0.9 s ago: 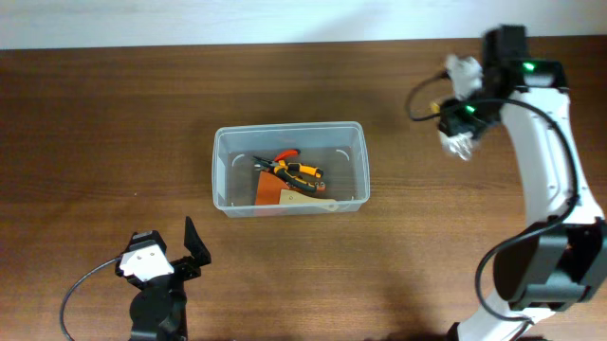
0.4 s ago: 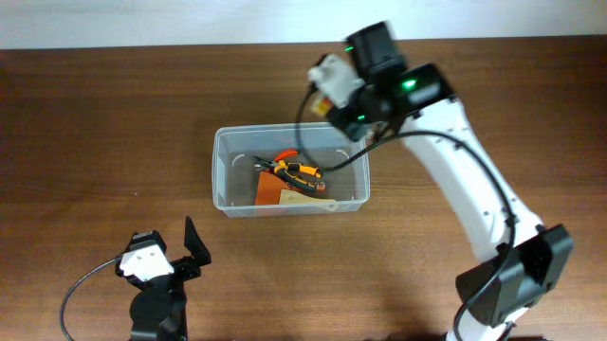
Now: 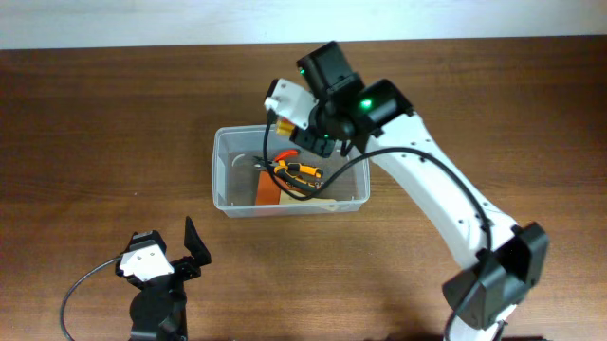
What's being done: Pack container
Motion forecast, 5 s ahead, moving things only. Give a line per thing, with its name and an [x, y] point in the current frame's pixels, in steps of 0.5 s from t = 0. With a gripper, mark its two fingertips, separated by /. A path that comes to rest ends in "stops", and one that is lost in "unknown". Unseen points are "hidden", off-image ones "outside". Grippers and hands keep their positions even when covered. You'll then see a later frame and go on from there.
clear pack of colored screwdrivers: [313, 138] [311, 162] [311, 168] stops
robot's right gripper: [297, 140]/[305, 119] [303, 175]/[309, 156] [300, 186]/[314, 149] [378, 83]/[428, 62] [448, 73]/[504, 68] [450, 73]/[506, 68] [447, 71]/[506, 64] [534, 138]/outside [546, 220]/outside [454, 183]/[511, 185] [455, 193]/[506, 201]

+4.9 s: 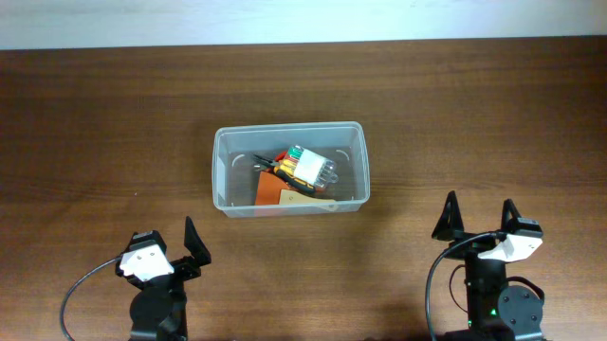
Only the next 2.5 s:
robot's right gripper: [453, 193]/[505, 200] [450, 198]/[500, 205] [437, 202]/[486, 205] [432, 205]/[480, 206] stops

